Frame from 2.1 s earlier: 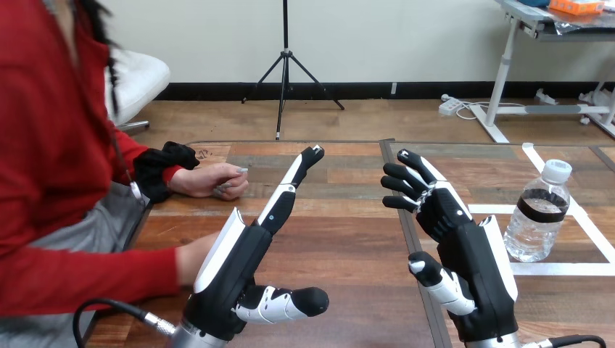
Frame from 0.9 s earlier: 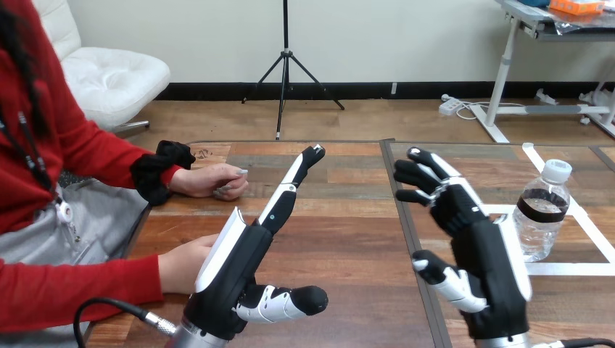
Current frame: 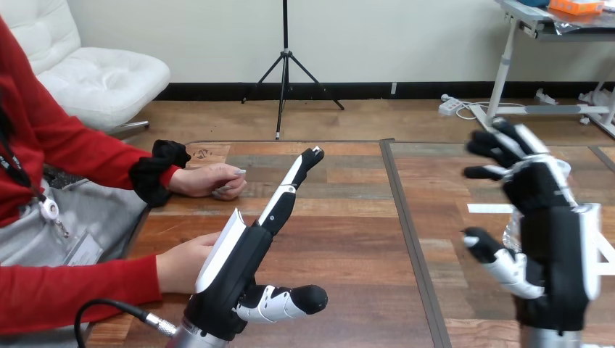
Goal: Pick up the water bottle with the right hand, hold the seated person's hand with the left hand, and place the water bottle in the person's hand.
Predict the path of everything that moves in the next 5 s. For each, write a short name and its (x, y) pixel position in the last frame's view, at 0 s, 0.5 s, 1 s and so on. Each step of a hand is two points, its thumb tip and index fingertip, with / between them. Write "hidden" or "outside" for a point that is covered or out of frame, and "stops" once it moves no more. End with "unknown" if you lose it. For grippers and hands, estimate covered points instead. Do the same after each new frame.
left robot hand: (322, 299)/(320, 152) (323, 299)/(320, 152) (322, 298)/(320, 151) (321, 298)/(319, 151) (321, 298)/(318, 150) (318, 295)/(315, 149) (318, 295)/(314, 148) (318, 295)/(312, 147) stops
right robot hand: (466, 236)/(495, 123) (502, 221)/(547, 115) (523, 210)/(576, 110) (545, 199)/(605, 104) (551, 194)/(614, 108) (546, 197)/(614, 127) (539, 202)/(614, 150) (533, 207)/(611, 172) (529, 213)/(602, 187) (524, 219)/(593, 202) (518, 222)/(585, 210)

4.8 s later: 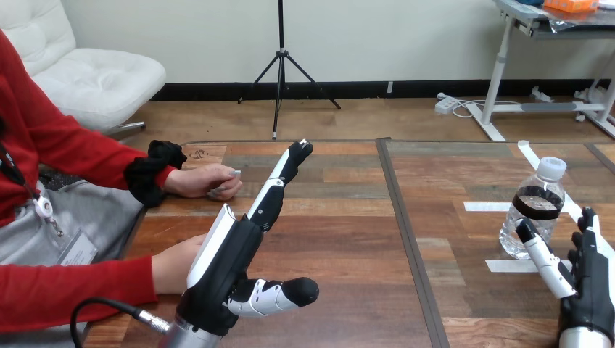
clear water bottle with black band: (533, 211) (531, 210) (529, 209) (527, 208) (527, 208) (524, 207) (519, 204) (514, 201) (508, 198) stops
left robot hand: (313, 291)/(308, 145) (313, 291)/(309, 145) (312, 291)/(309, 145) (311, 290)/(309, 145) (313, 292)/(311, 143) (314, 293)/(311, 141) (312, 291)/(310, 139) (305, 289)/(302, 139) (299, 288)/(295, 137) stops
right robot hand: (521, 223)/(587, 211) (515, 221)/(581, 208) (509, 219)/(574, 206) (503, 216)/(568, 204) (496, 210)/(562, 197) (490, 203)/(556, 190) (485, 196)/(550, 182) (481, 194)/(544, 181) (476, 190)/(539, 177) (473, 188)/(536, 173) (475, 191)/(532, 169)

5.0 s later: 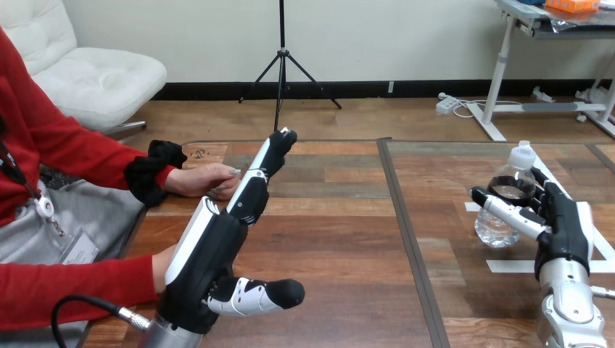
clear water bottle with black band: (506, 197) (498, 206) (494, 206) (489, 205) (477, 201) (461, 194) (445, 185) (434, 176) stops
right robot hand: (475, 191)/(532, 169) (484, 193)/(526, 178) (493, 192)/(526, 185) (499, 188)/(526, 187) (488, 178)/(513, 174) (465, 171)/(490, 160) (440, 170)/(470, 151) (430, 180)/(466, 146) (431, 187)/(483, 147) (438, 180)/(501, 145) (442, 177)/(506, 144)
human hand on the right: (239, 172)/(236, 181) (239, 172)/(236, 181) (239, 172)/(236, 181) (239, 172)/(236, 181) (238, 172)/(236, 181) (237, 175)/(237, 183) (164, 197)/(156, 212) (5, 267)/(0, 293) outside outside outside

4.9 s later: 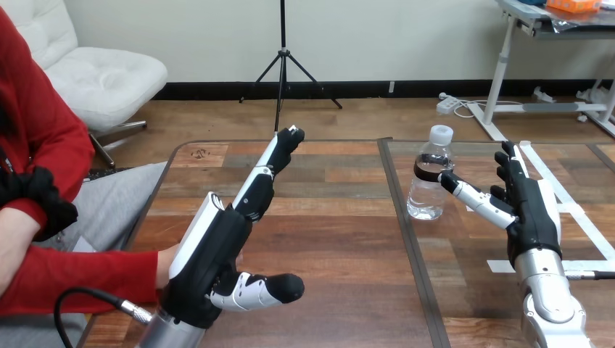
right robot hand: (443, 177)/(506, 144) (440, 179)/(502, 145) (435, 189)/(495, 158) (425, 191)/(484, 163) (418, 184)/(476, 157) (411, 175)/(470, 148) (407, 170)/(467, 139) (407, 173)/(466, 144) (407, 176)/(465, 148) (408, 176)/(467, 147) (408, 170)/(468, 140)

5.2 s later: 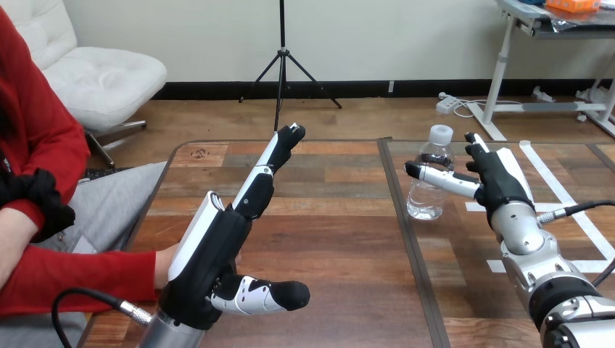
right robot hand: (407, 167)/(468, 136) (407, 165)/(467, 133) (411, 156)/(473, 121) (419, 142)/(484, 101) (423, 136)/(489, 87) (420, 136)/(485, 80) (414, 140)/(479, 77) (406, 142)/(456, 80) (398, 143)/(441, 81) (394, 146)/(434, 79) (392, 153)/(430, 85)

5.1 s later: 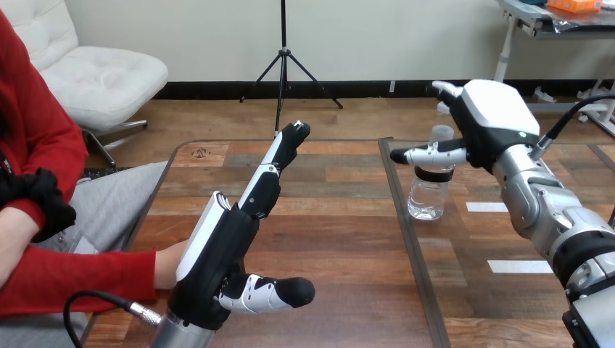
clear water bottle with black band: (432, 174) (432, 174) (432, 175) (433, 180) (435, 186) (443, 197) (449, 204) (450, 207) (449, 208) (455, 210) (461, 210)
left robot hand: (309, 291)/(306, 127) (312, 292)/(307, 128) (314, 294)/(307, 129) (314, 297)/(306, 132) (313, 300)/(305, 135) (315, 300)/(305, 136) (317, 302)/(307, 137) (320, 305)/(309, 138) (318, 302)/(309, 138) (315, 303)/(307, 138) (308, 302)/(304, 139)
right robot hand: (392, 155)/(430, 87) (393, 166)/(428, 99) (394, 176)/(428, 115) (395, 179)/(426, 128) (396, 180)/(424, 140) (389, 181)/(418, 153) (383, 184)/(413, 163) (380, 186)/(409, 167) (380, 183)/(403, 160) (390, 172)/(412, 142) (403, 167)/(426, 131)

